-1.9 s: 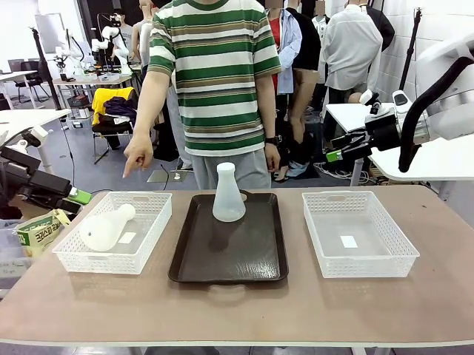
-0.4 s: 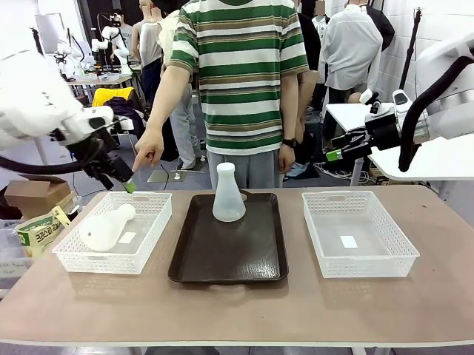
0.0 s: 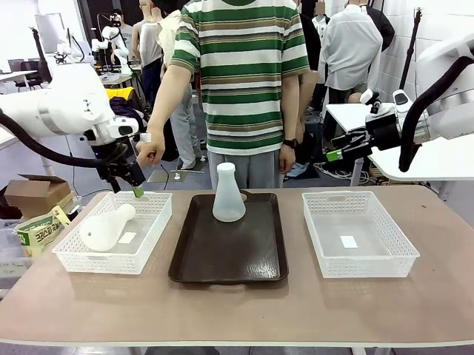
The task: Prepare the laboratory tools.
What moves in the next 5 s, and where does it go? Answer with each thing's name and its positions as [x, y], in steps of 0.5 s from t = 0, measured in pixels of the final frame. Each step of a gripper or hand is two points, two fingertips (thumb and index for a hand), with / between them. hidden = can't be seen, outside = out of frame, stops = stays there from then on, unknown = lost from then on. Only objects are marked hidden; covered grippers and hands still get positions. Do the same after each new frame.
hand on the left: [155, 164]/[136, 170] [155, 163]/[137, 171] [198, 172]/[193, 176] [210, 170]/[206, 173] [213, 172]/[209, 175] [213, 172]/[209, 175] [213, 173]/[209, 176] [213, 173]/[209, 176] [211, 173]/[207, 176] [210, 172]/[206, 175] [198, 172]/[193, 175]
hand on the right: [281, 170]/[284, 173] [281, 170]/[285, 173] [283, 171]/[286, 174] [283, 171]/[286, 174] [283, 172]/[287, 175] [284, 172]/[287, 175] [283, 173]/[286, 176] [283, 174]/[286, 177] [278, 172]/[280, 175] [264, 151]/[270, 156] [254, 154]/[265, 166]
robot's left gripper: [140, 197]/[119, 193] [138, 213]/[117, 208] [137, 216]/[116, 211] [139, 220]/[118, 214] [139, 222]/[121, 216] [138, 221]/[127, 217] stops

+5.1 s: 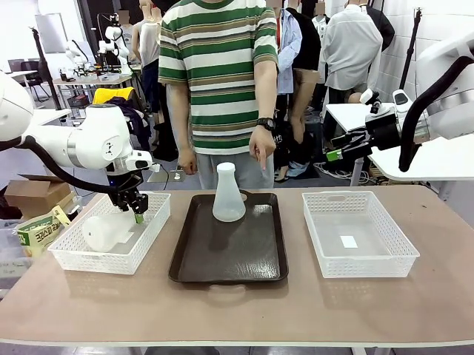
translucent white conical flask: [108, 229] [108, 229] [108, 229] [114, 206] [123, 167] [140, 150] [162, 172] [180, 185] [211, 207] [227, 221] [230, 225]
hand on the left: [195, 172]/[190, 175] [185, 174]/[181, 177] [195, 173]/[191, 176] [204, 172]/[200, 175] [211, 171]/[207, 174] stops
hand on the right: [253, 156]/[264, 169] [249, 159]/[260, 172] [253, 158]/[263, 172] [256, 157]/[266, 171] [260, 156]/[268, 170] [262, 157]/[269, 169] [262, 158]/[269, 170] [268, 160]/[274, 171] [281, 165]/[284, 171] [285, 167]/[288, 171] [284, 168]/[287, 172]
robot's left gripper: [140, 223]/[129, 219] [140, 223]/[129, 219] [140, 223]/[129, 219] [135, 207]/[124, 202] [136, 154]/[128, 149] [152, 123]/[151, 116] [169, 150]/[175, 141] [192, 165]/[199, 154] [230, 192]/[235, 179] [236, 204]/[241, 191] [235, 206]/[240, 194]

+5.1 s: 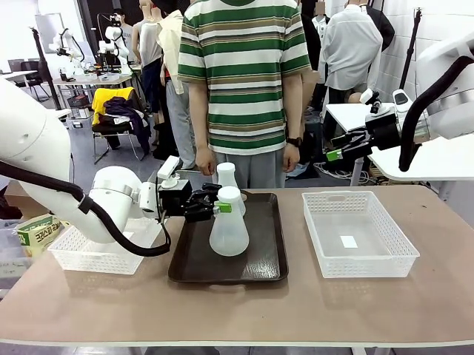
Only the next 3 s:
translucent white conical flask: [230, 226] [228, 229] [227, 236] stops
robot's left gripper: [235, 206]/[240, 195] [234, 208]/[240, 194] [228, 211]/[237, 191] [222, 217]/[235, 201] stops

